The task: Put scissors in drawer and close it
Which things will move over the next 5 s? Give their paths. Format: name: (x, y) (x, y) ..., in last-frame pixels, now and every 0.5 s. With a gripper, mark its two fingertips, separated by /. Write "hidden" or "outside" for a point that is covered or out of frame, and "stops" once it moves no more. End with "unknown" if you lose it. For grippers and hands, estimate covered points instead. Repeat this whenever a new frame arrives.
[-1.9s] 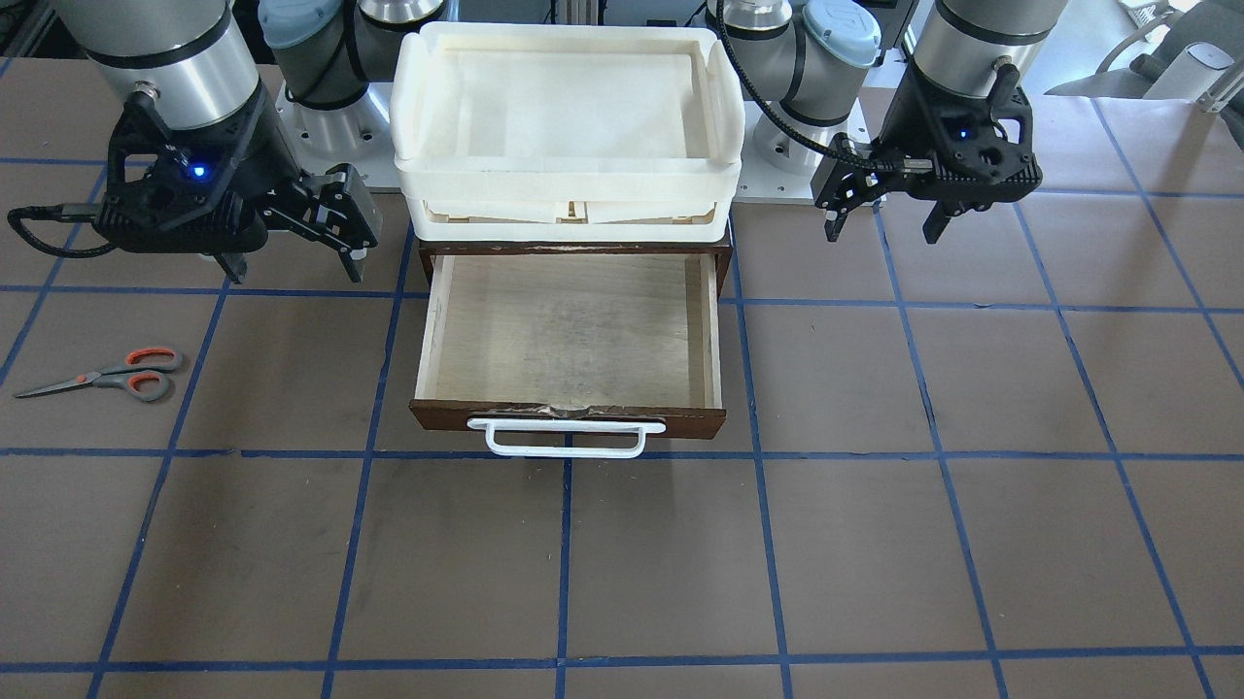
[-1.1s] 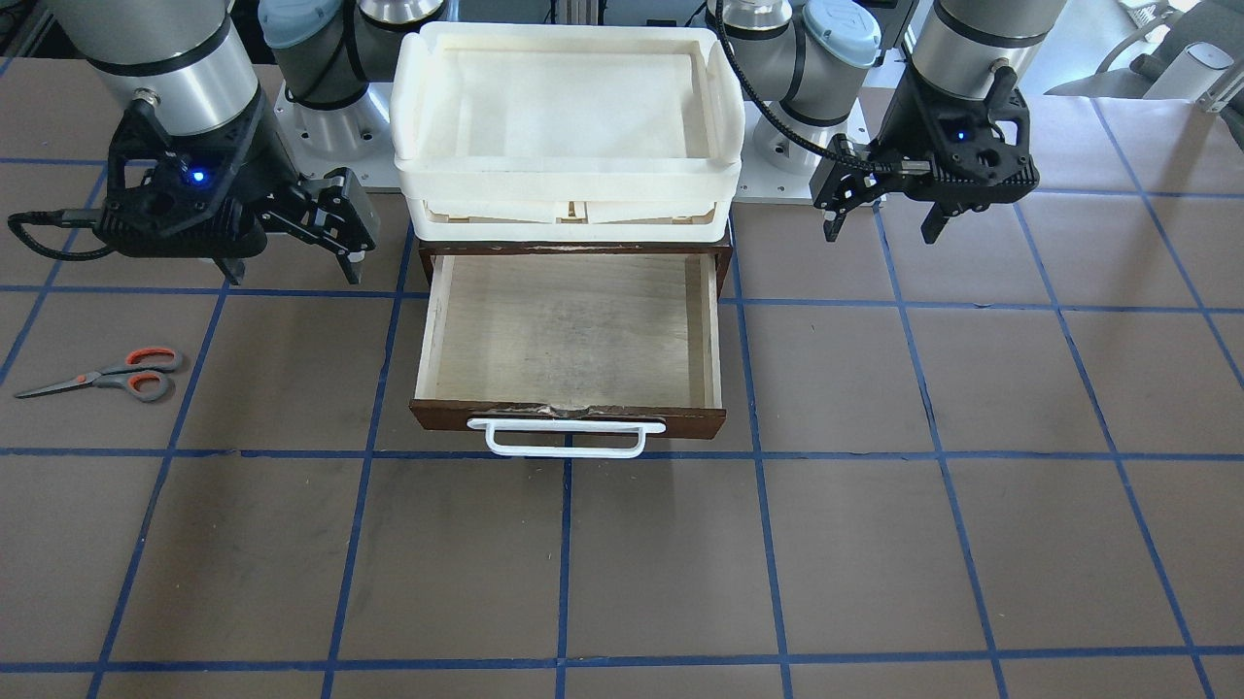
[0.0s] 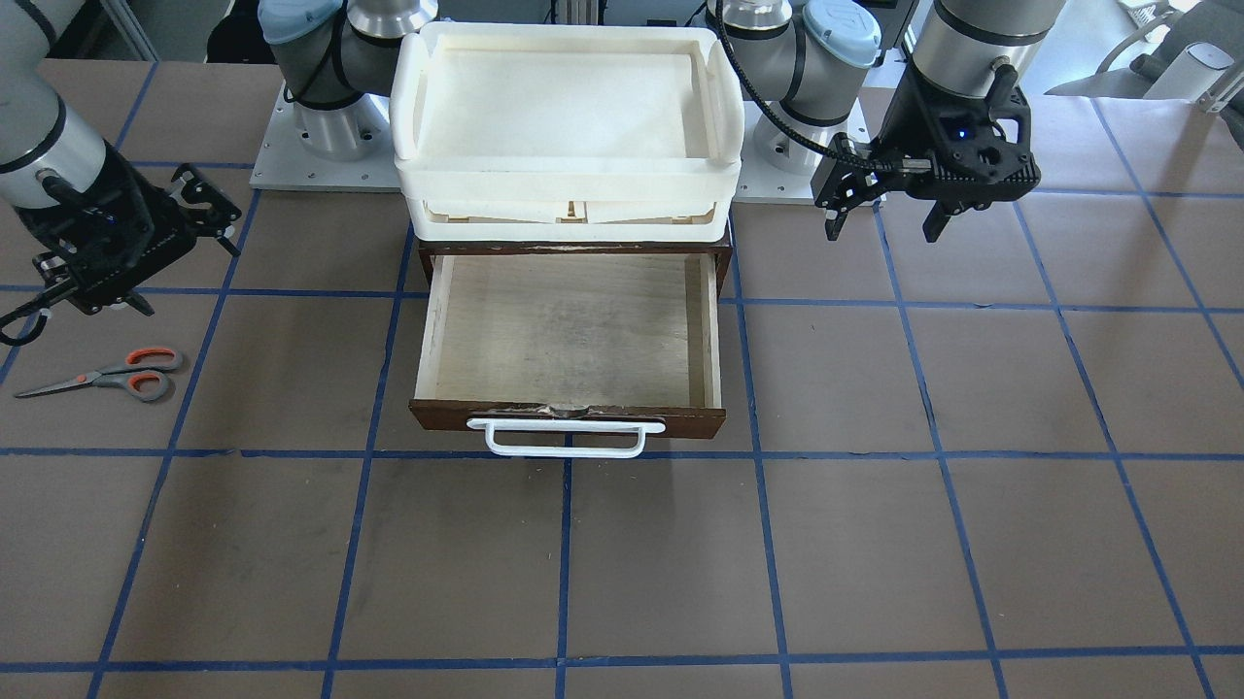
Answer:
robot's right gripper: (230, 254)/(150, 307) (129, 275)/(76, 339) (77, 295)/(53, 359) (87, 339)/(73, 398) (104, 345)/(96, 401) (118, 343)/(109, 398) (119, 354)/(110, 394) (115, 371)/(112, 384) (115, 371)/(112, 383) (119, 347)/(107, 398) (119, 349)/(109, 396)

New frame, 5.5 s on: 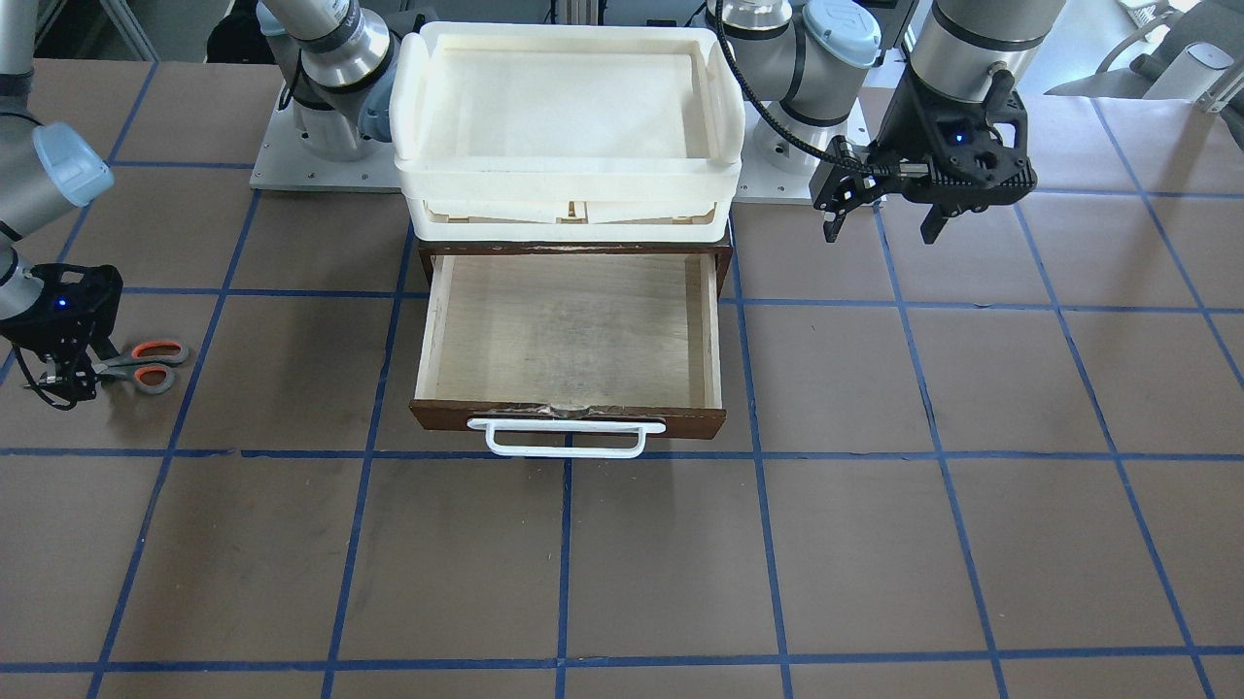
orange and grey scissors: (115, 369) (104, 367) (114, 358) (126, 349) (139, 339) (331, 314) (493, 319) (563, 337) (578, 346) stops
robot's right gripper: (117, 363)/(112, 385) (105, 364)/(99, 386) (48, 359)/(38, 383) (0, 363)/outside (119, 334)/(105, 365) (322, 302)/(311, 332) (489, 302)/(484, 330) (564, 329)/(562, 356) (572, 337)/(572, 363) stops

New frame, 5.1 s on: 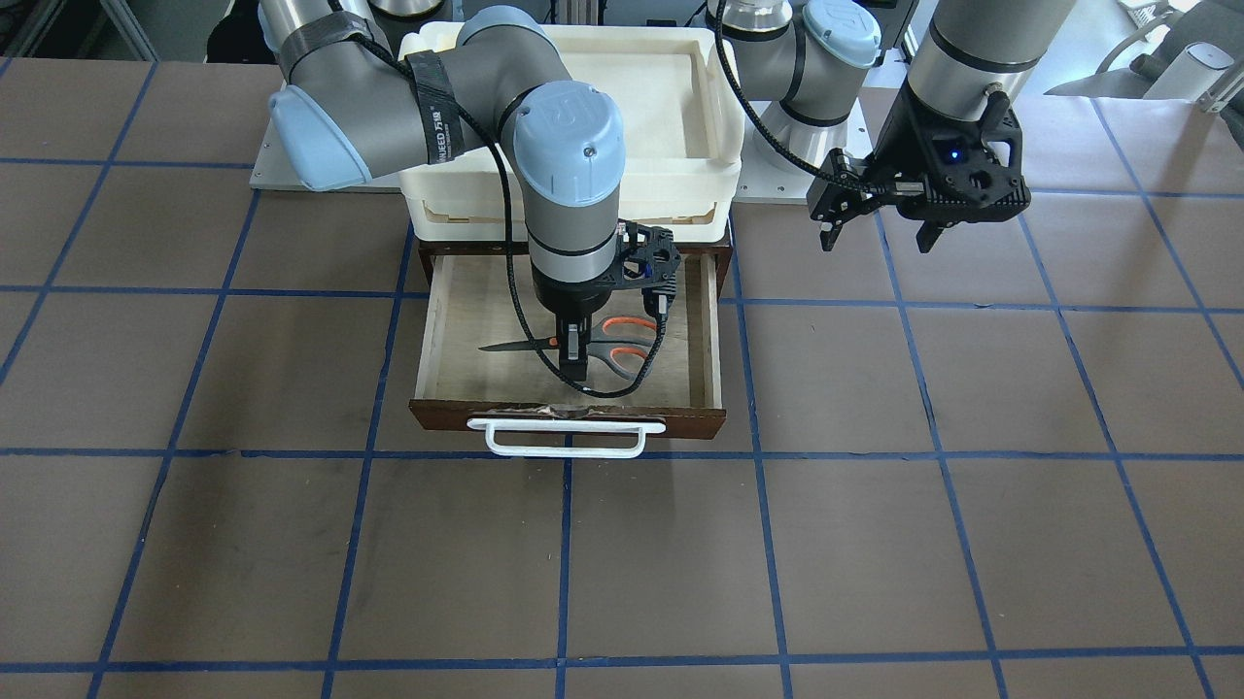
robot's left gripper: (921, 240)/(830, 242) (918, 240)/(828, 242) (919, 233)/(829, 235) (919, 230)/(829, 232) (926, 231)/(835, 233) (937, 257)/(844, 261) (877, 340)/(785, 345) (791, 418)/(702, 419) (724, 477)/(642, 481) (679, 498)/(600, 502) (672, 478)/(597, 483)
robot's right gripper: (575, 334)/(575, 361) (580, 322)/(578, 369) (582, 308)/(579, 376) (577, 315)/(570, 385) (477, 297)/(442, 372) (334, 237)/(249, 301) (300, 225)/(190, 263) (305, 225)/(192, 245) (302, 222)/(188, 240) (298, 218)/(182, 235) (296, 219)/(180, 233)

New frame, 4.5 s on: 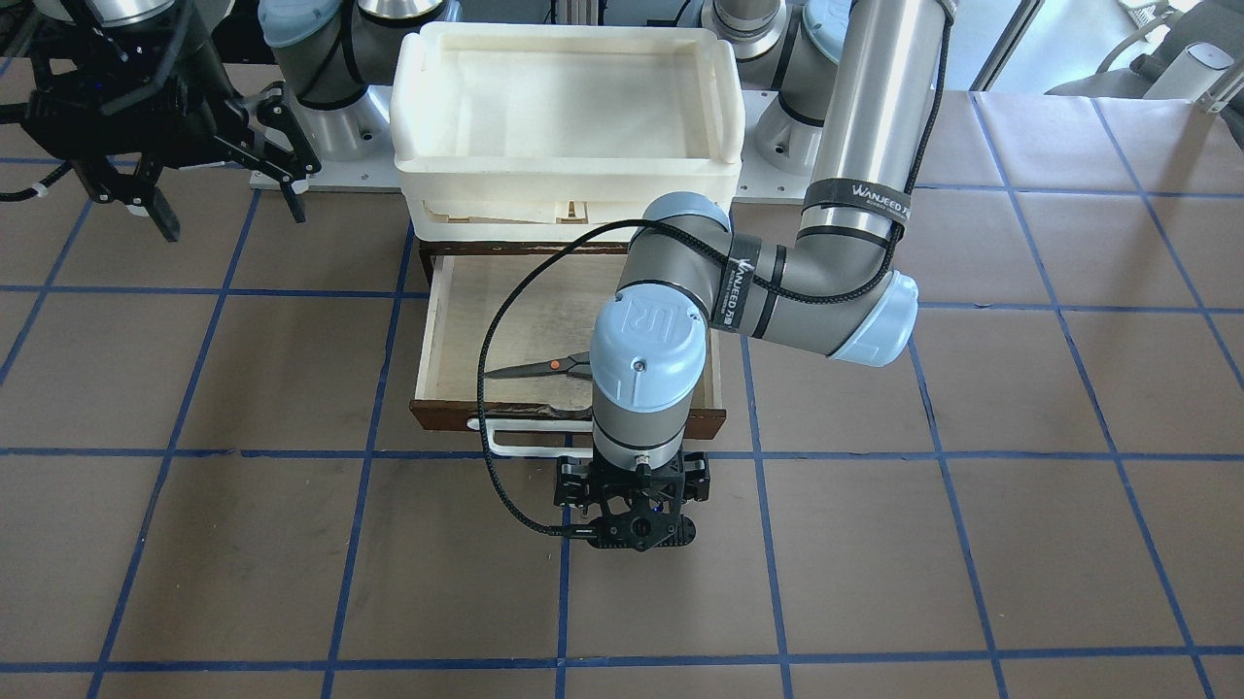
orange and grey scissors: (583, 367) (583, 366) (583, 365) (583, 358) (583, 345) (584, 332) (584, 320) (585, 308) (585, 298) (585, 289) (585, 282)
wooden drawer with white handle: (570, 346) (570, 345) (571, 344) (572, 338) (573, 326) (573, 315) (573, 305) (573, 295) (573, 286) (573, 278) (573, 273)
robot's left gripper: (678, 497)/(599, 502) (672, 477)/(597, 482) (672, 462)/(596, 468) (672, 448)/(596, 455) (675, 431)/(599, 438) (677, 406)/(601, 414) (675, 391)/(599, 399) (669, 375)/(594, 385) (671, 360)/(596, 370) (667, 345)/(595, 359) (663, 334)/(592, 350)
robot's right gripper: (298, 218)/(182, 235) (296, 220)/(180, 233) (295, 222)/(179, 234) (294, 223)/(177, 235) (294, 224)/(178, 236) (294, 224)/(181, 227) (299, 211)/(192, 204) stops

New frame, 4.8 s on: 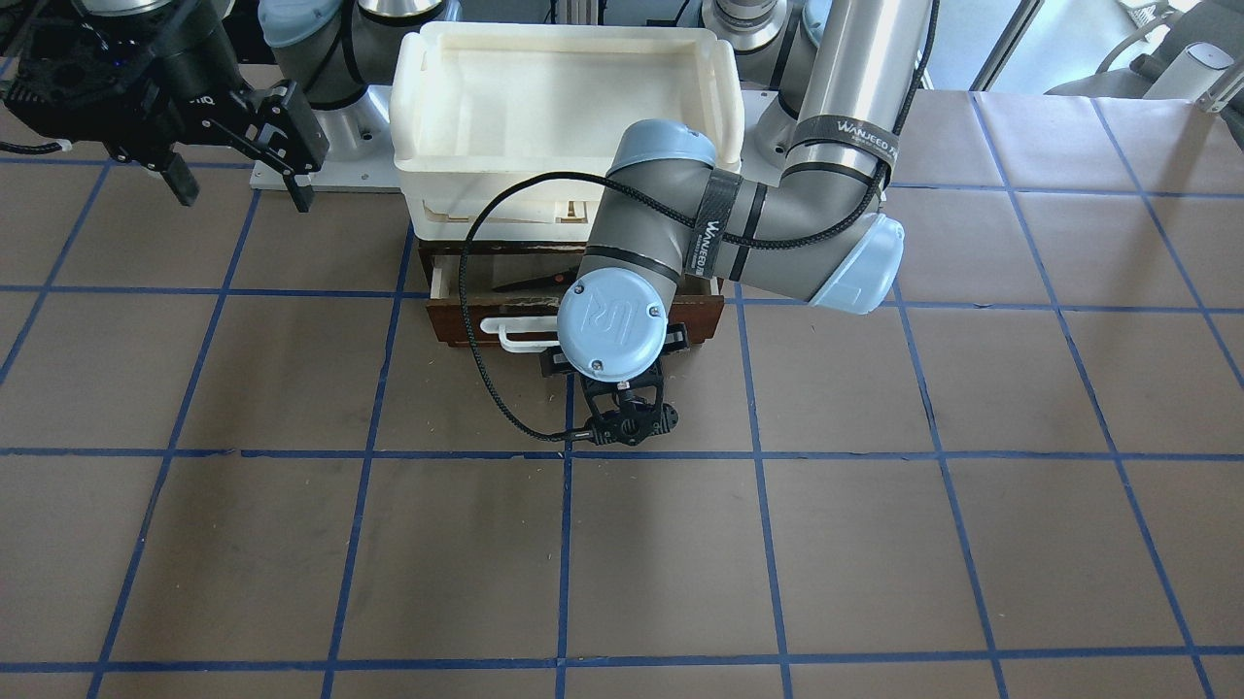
wooden drawer with white handle: (573, 274) (573, 271) (573, 269) (573, 264) (573, 257) (573, 250) stops
robot's left gripper: (664, 339)/(593, 354) (665, 335)/(593, 351) (660, 338)/(590, 355) (658, 325)/(587, 343) (661, 312)/(591, 330) (661, 298)/(592, 317) (660, 291)/(591, 312) (657, 287)/(588, 307) (690, 351)/(610, 365) (770, 381)/(677, 385) (905, 347)/(803, 356)

